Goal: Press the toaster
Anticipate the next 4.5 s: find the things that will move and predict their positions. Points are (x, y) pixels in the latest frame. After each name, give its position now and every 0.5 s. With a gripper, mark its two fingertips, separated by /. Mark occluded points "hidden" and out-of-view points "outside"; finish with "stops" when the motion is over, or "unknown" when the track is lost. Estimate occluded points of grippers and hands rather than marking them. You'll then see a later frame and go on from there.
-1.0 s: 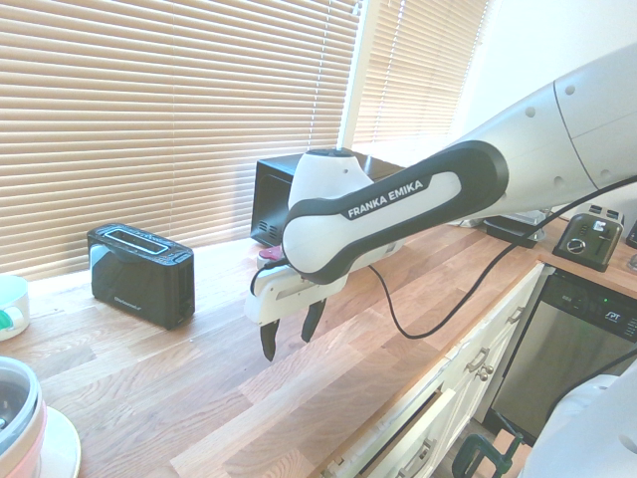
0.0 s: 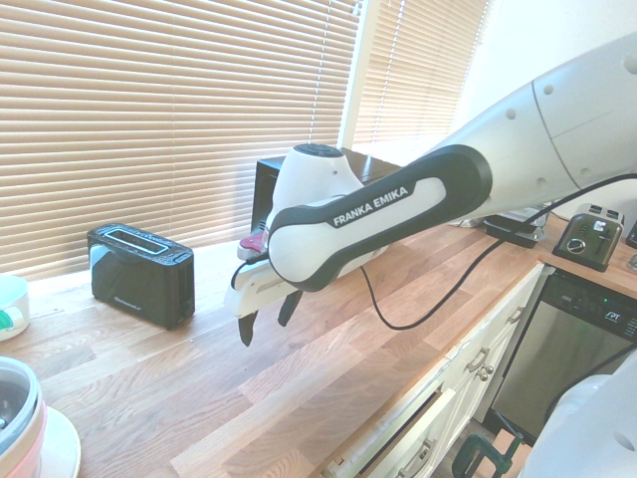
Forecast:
Franka robot gripper: (247, 347)/(282, 326) (208, 330)/(243, 310) (185, 307)/(220, 286) (183, 291)/(216, 272) (182, 276)/(212, 258) (181, 262)/(202, 249) (180, 254)/(189, 249) (182, 254)/(185, 253) (185, 258)/(188, 257) (187, 265)/(190, 263)

